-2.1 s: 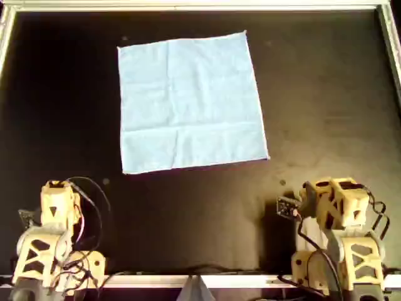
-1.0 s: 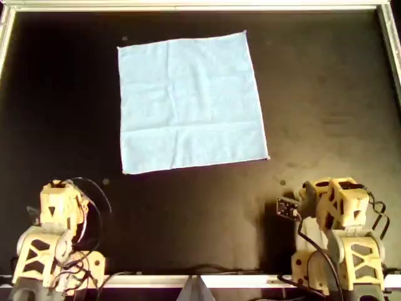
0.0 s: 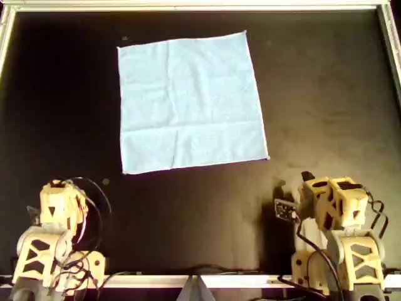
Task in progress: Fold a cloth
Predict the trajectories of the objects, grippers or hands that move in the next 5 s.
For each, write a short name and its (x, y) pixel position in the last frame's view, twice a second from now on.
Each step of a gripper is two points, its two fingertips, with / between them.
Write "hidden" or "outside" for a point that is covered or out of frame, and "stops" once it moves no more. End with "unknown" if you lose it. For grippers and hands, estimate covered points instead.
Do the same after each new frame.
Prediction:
light blue cloth: (190, 104) (190, 104) (190, 104) (190, 104) (190, 104) (190, 104) (191, 105) (191, 106) (192, 108) (193, 107) (193, 95)
left gripper: (71, 196)/(75, 196) (88, 191)/(91, 193) (102, 188)/(106, 194) (123, 160)/(128, 171) (126, 159)/(130, 169) (129, 157)/(132, 166) (130, 158)/(133, 165) (130, 161)/(132, 165) (130, 163)/(132, 165) (130, 154)/(131, 156) (127, 120)/(129, 123)
right gripper: (304, 172)/(300, 183) (291, 171)/(289, 182) (268, 167)/(269, 180) (260, 150)/(263, 163) (260, 148)/(262, 159) (259, 146)/(261, 156) (260, 146)/(261, 154) (263, 149)/(263, 155) (265, 155)/(265, 158) (265, 157)/(265, 160) (260, 125)/(260, 129)

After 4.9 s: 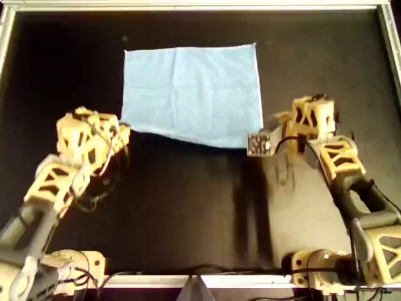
light blue cloth: (193, 96) (192, 92) (192, 88) (192, 85) stops
left gripper: (127, 124)/(128, 127) (131, 103)/(133, 106) (135, 83)/(137, 85) (137, 78)/(139, 80) (134, 70)/(136, 73) (129, 66)/(133, 69) (124, 61)/(130, 66) (114, 53)/(122, 60) (84, 48)/(94, 59) (61, 99)/(72, 112) (80, 125)/(89, 136)
right gripper: (262, 130)/(262, 133) (254, 108)/(254, 111) (246, 86)/(247, 89) (250, 75)/(250, 78) (249, 69)/(250, 72) (252, 64)/(252, 69) (255, 58)/(254, 65) (260, 44)/(259, 53) (291, 10)/(289, 21) (363, 34)/(357, 50) (329, 84)/(324, 96)

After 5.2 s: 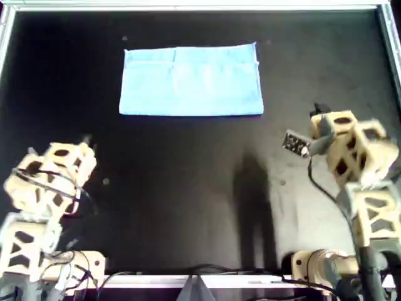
light blue cloth: (192, 82) (192, 82) (192, 82) (192, 82) (192, 82) (192, 82) (192, 82) (192, 82) (192, 82) (192, 82) (191, 89)
left gripper: (88, 135)/(96, 145) (96, 155)/(103, 156) (102, 149)/(109, 153) (108, 144)/(114, 149) (113, 134)/(119, 142) (120, 112)/(124, 121) (125, 98)/(128, 111) (128, 95)/(131, 108) (129, 99)/(132, 106) (129, 103)/(131, 106) (125, 112)/(127, 116)
right gripper: (316, 103)/(311, 115) (303, 138)/(298, 147) (288, 133)/(285, 143) (274, 129)/(272, 139) (261, 123)/(260, 133) (259, 111)/(255, 120) (255, 103)/(253, 111) (254, 98)/(252, 106) (254, 100)/(252, 105) (254, 103)/(253, 106) (257, 106)/(256, 109)

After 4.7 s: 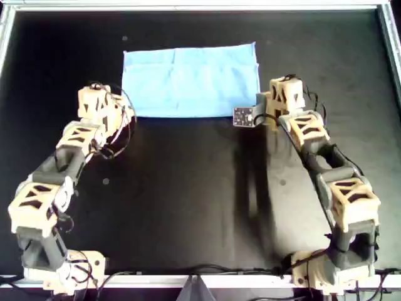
light blue cloth: (191, 83) (191, 95) (194, 114) (193, 129) (190, 138) stops
left gripper: (128, 103)/(130, 107) (124, 119)/(126, 122) (122, 134)/(124, 137) (123, 154)/(125, 157) (120, 163)/(122, 167) (117, 164)/(120, 175) (111, 158)/(115, 171) (95, 152)/(101, 159) (78, 149)/(85, 147) (83, 156)/(88, 154) (83, 156)/(88, 154)
right gripper: (254, 103)/(253, 106) (259, 111)/(258, 114) (264, 132)/(263, 135) (265, 151)/(264, 154) (268, 153)/(265, 161) (270, 150)/(266, 161) (275, 145)/(272, 156) (289, 143)/(285, 154) (302, 150)/(296, 158) (272, 168)/(271, 179) (268, 176)/(268, 186)

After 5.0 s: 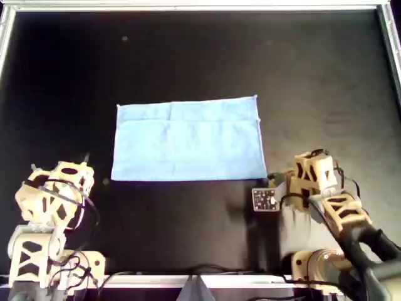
light blue cloth: (189, 141) (189, 141) (189, 141) (189, 141) (187, 140) (174, 138) (159, 139) (150, 142) stops
right gripper: (268, 176)/(268, 186) (262, 169)/(263, 179) (257, 163)/(258, 173) (256, 162)/(256, 169) (256, 153)/(256, 157) (220, 135)/(220, 139) (167, 141)/(168, 145) (129, 152)/(131, 157) (122, 157)/(128, 167) (156, 138)/(161, 149) (267, 112)/(267, 122)

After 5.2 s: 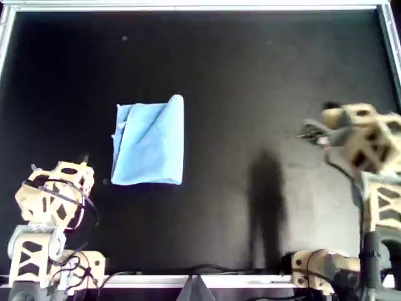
left gripper: (83, 156)/(88, 154) (83, 156)/(88, 154) (83, 156)/(88, 154) (82, 160)/(88, 157) (84, 175)/(88, 174) (84, 189)/(88, 189) (81, 191)/(85, 192) (77, 192)/(81, 192) stops
right gripper: (325, 103)/(322, 114) (329, 123)/(325, 135) (326, 134)/(321, 149) (330, 134)/(325, 149) (325, 148)/(321, 160) (316, 173)/(313, 181) (315, 182)/(311, 188) stops

